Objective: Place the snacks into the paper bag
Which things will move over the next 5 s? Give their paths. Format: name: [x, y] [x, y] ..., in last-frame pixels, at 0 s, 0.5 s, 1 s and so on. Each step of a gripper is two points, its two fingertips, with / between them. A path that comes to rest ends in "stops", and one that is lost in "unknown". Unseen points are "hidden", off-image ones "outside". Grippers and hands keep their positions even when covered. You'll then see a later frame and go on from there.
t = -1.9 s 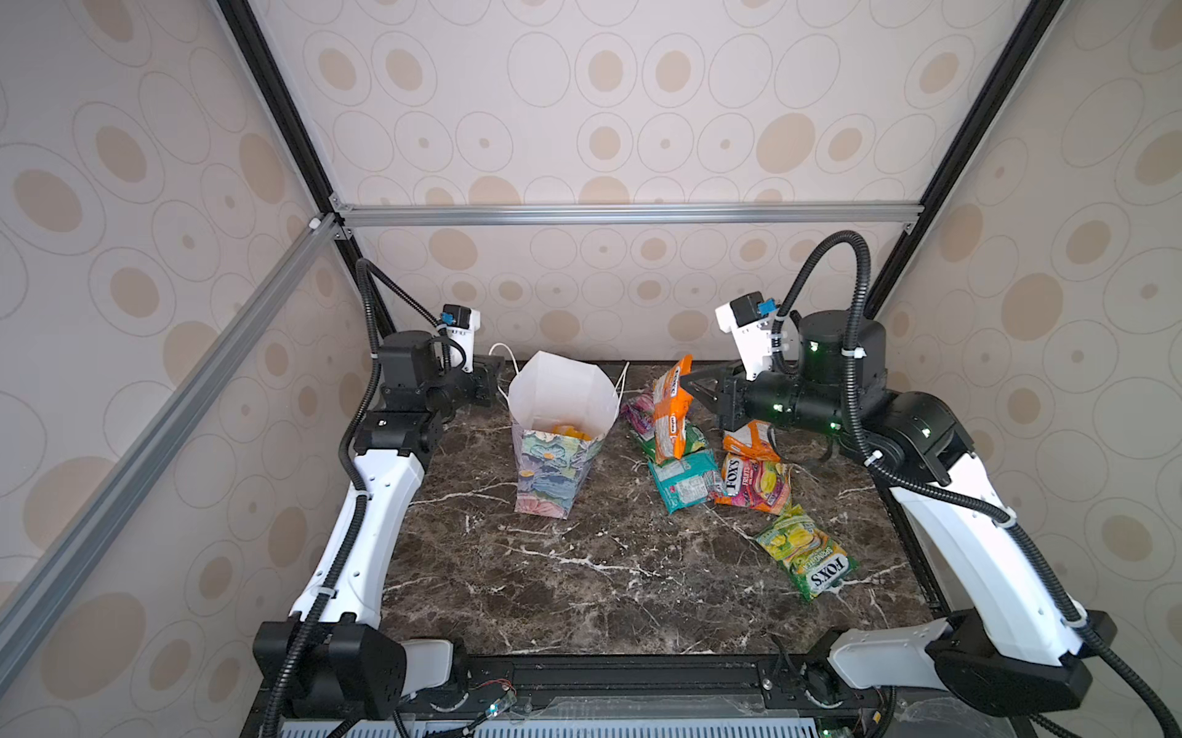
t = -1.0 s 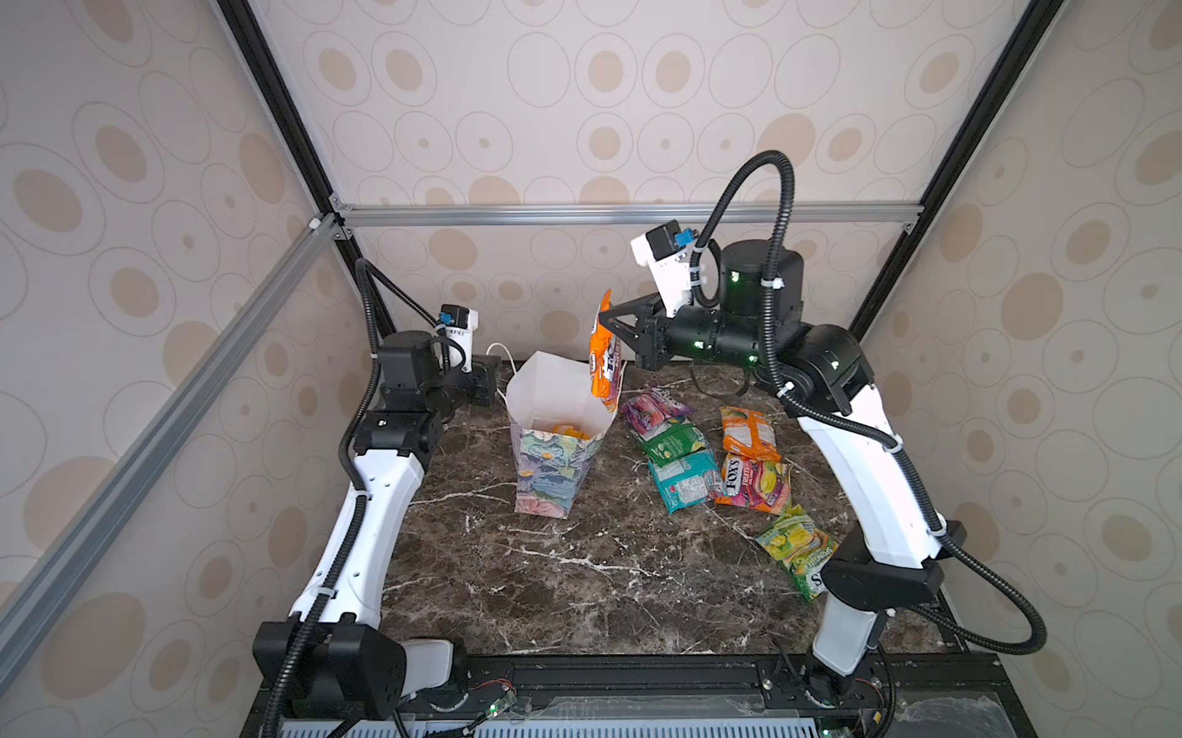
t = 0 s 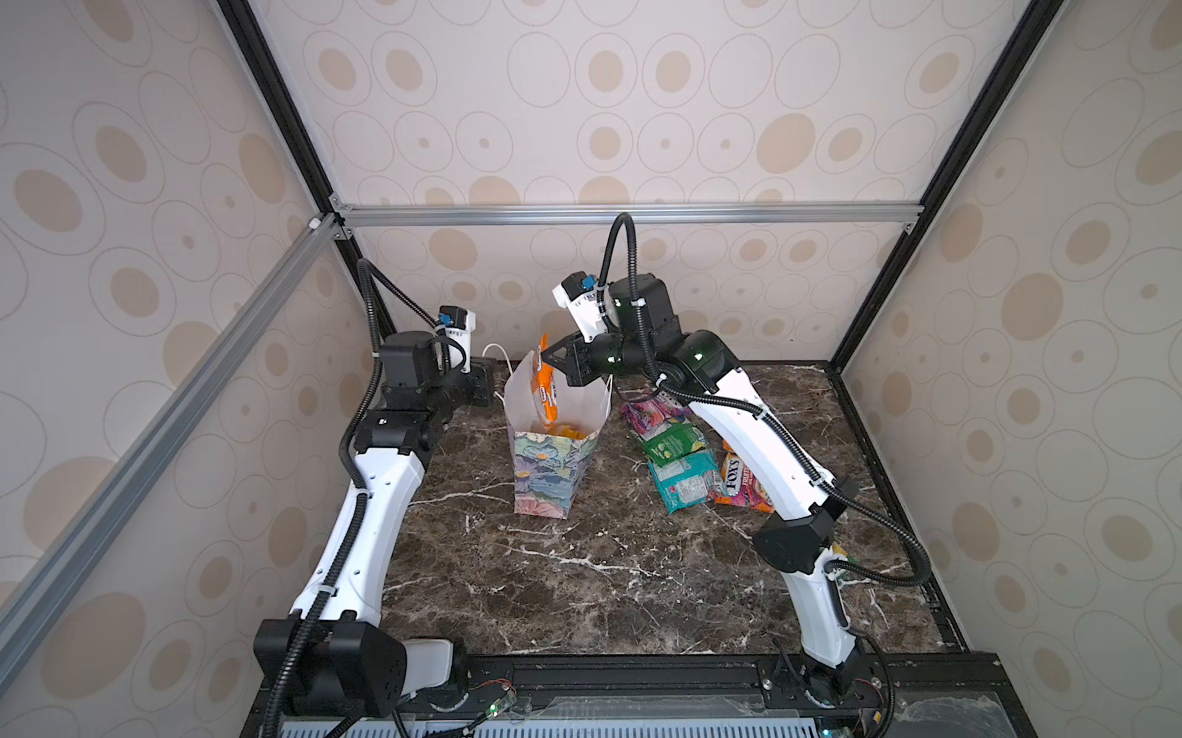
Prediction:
orange snack packet: [545, 382] [534, 402] [530, 417] [537, 433] stops
right gripper: [541, 352]/[541, 358] [524, 371]/[524, 376] [521, 380]/[523, 386] [526, 375]/[534, 395] [522, 372]/[532, 395] [524, 360]/[538, 385] [599, 382]/[613, 409] [704, 440]/[715, 469] [714, 491]/[727, 519] [727, 510]/[744, 530] [736, 526]/[756, 539]

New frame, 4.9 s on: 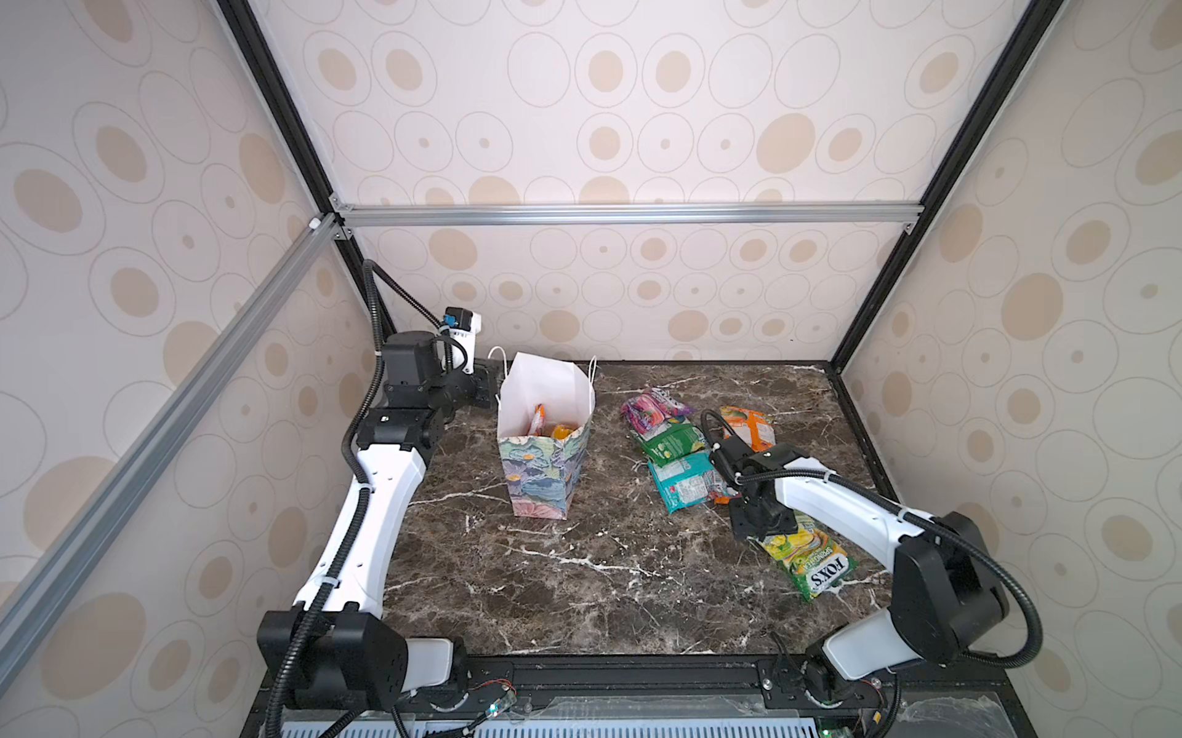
yellow-green Fox's candy packet: [805, 552] [805, 552] [805, 552] [805, 552] [805, 555] [806, 555] [795, 553] [762, 553] [744, 555] stops
right gripper: [737, 526]/[757, 539] [734, 529]/[755, 539] [739, 533]/[762, 537] [746, 535]/[767, 534] [754, 534]/[768, 531] [761, 531]/[769, 528] [759, 527]/[767, 525] [736, 516]/[748, 516] [728, 508]/[744, 513] [734, 508]/[750, 518] [739, 509]/[754, 522]

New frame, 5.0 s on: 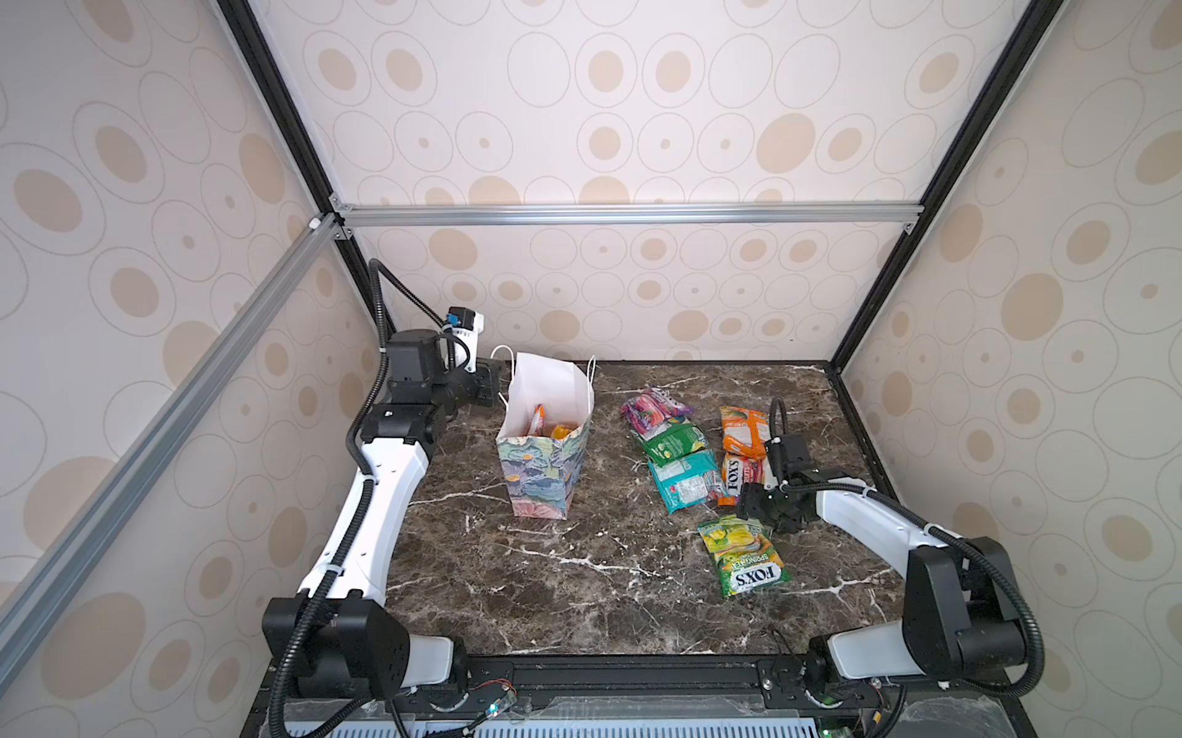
yellow-green Fox's candy packet: [742, 555] [742, 555] [742, 556] [741, 558] [740, 560] [739, 563] [739, 563] hidden [739, 563] hidden [707, 522]
right gripper: [739, 509]/[754, 522] [735, 511]/[752, 524] [738, 511]/[752, 524] [740, 510]/[755, 524] [737, 523]/[755, 536] [714, 579]/[745, 586] [711, 594]/[749, 598] [711, 598]/[746, 598] [711, 596]/[739, 590] [707, 579]/[718, 581] [706, 542]/[713, 544]

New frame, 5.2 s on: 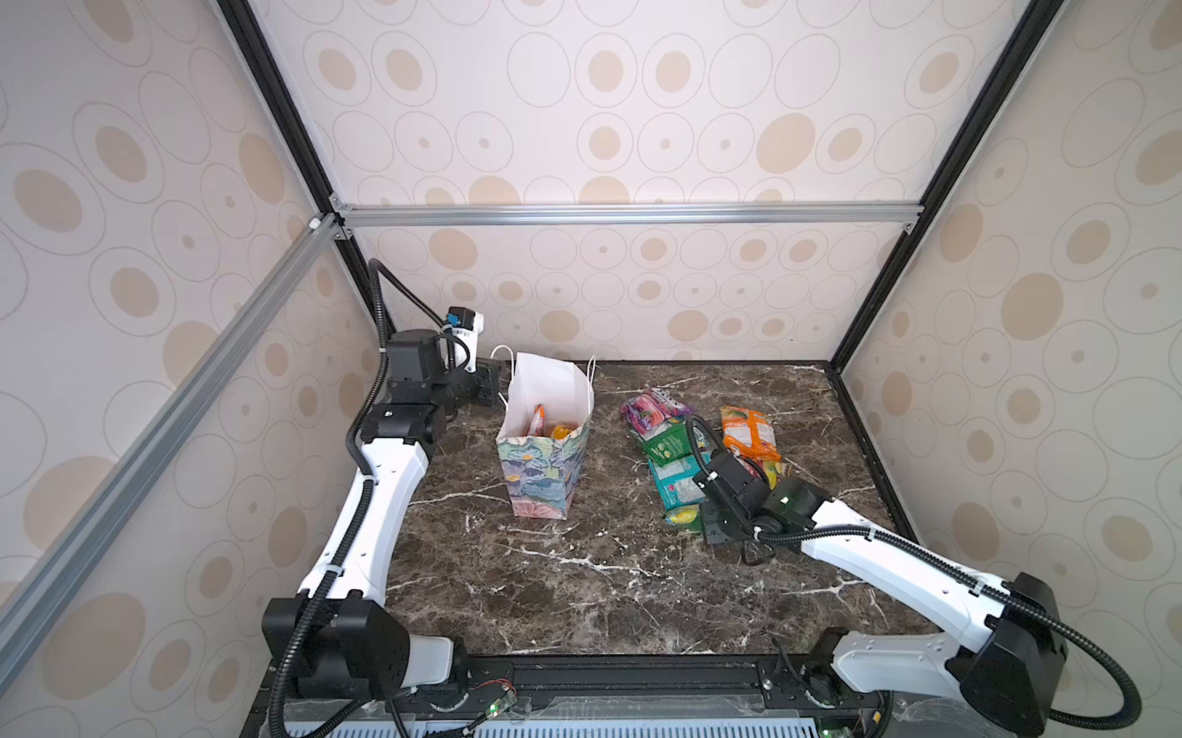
yellow-green Fox's candy packet: [706, 515] [694, 474] [672, 450] [638, 422] [605, 391] [574, 373] [555, 373] [551, 392] [548, 417] [547, 432] hidden
right gripper: [707, 528]/[715, 530] [696, 487]/[702, 491] [688, 459]/[694, 464] [663, 425]/[669, 431] [631, 388]/[636, 393] [594, 370]/[600, 376] [568, 375]/[574, 380] [555, 390]/[560, 395] [545, 406]/[550, 410] [538, 414]/[545, 418] [532, 415]/[546, 422]

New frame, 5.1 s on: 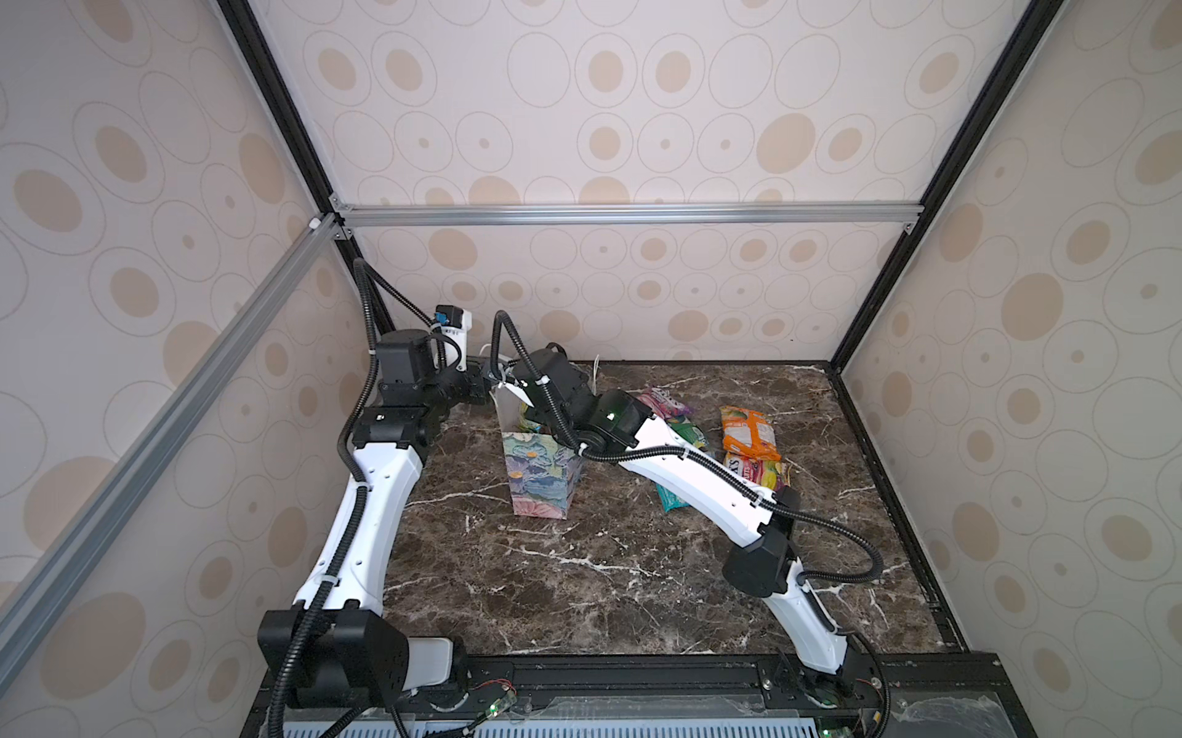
right gripper: [530, 415]/[547, 423] [529, 414]/[548, 423] [531, 388]/[551, 411] [560, 385]/[583, 414] [635, 425]/[655, 456] [715, 437]/[722, 467] [722, 482]/[730, 509] [711, 489]/[720, 513] [704, 483]/[713, 509] stops

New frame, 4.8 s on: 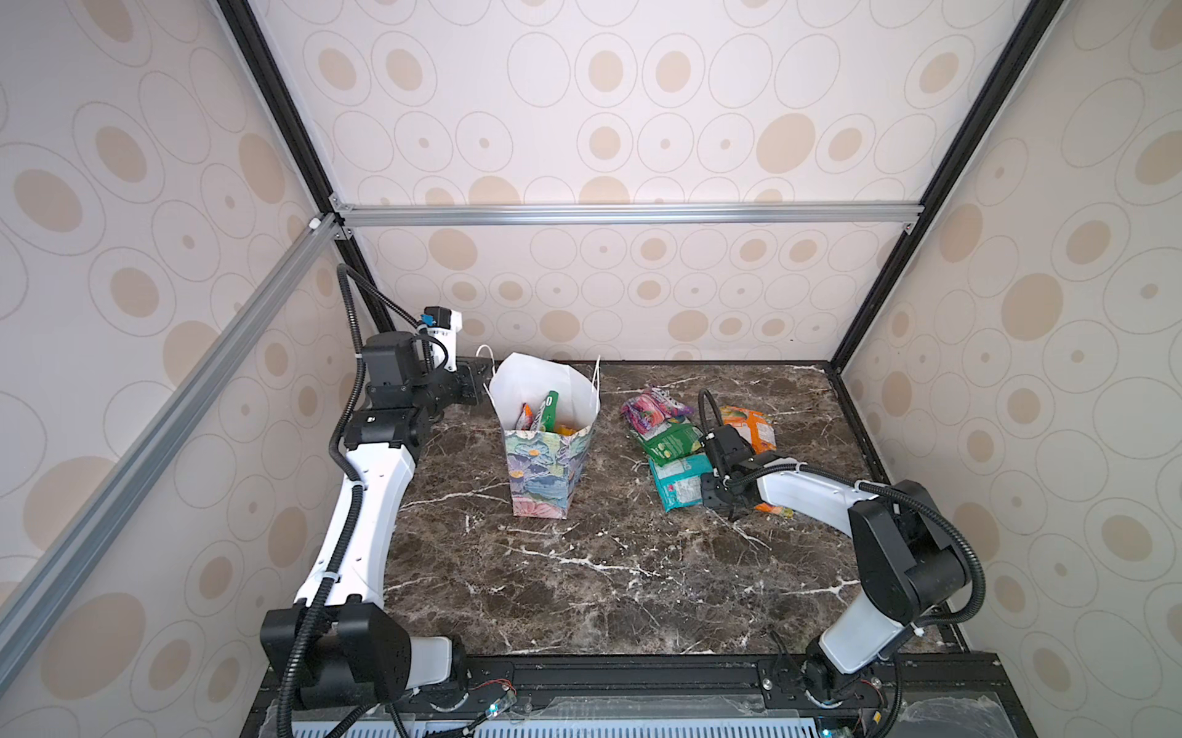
teal snack packet: [685, 482] [685, 482] [687, 480] [689, 477] [689, 463] [677, 427] [661, 400] [645, 372] [621, 346] [585, 335] [568, 349]
right gripper: [700, 482]/[709, 506] [700, 485]/[704, 496] [703, 481]/[705, 490] [704, 475]/[706, 482] [702, 458]/[704, 466] [690, 420]/[692, 426] [674, 393]/[676, 399] [656, 365]/[658, 372] [629, 346]/[632, 354] [588, 352]/[592, 359] [563, 368]/[567, 375]

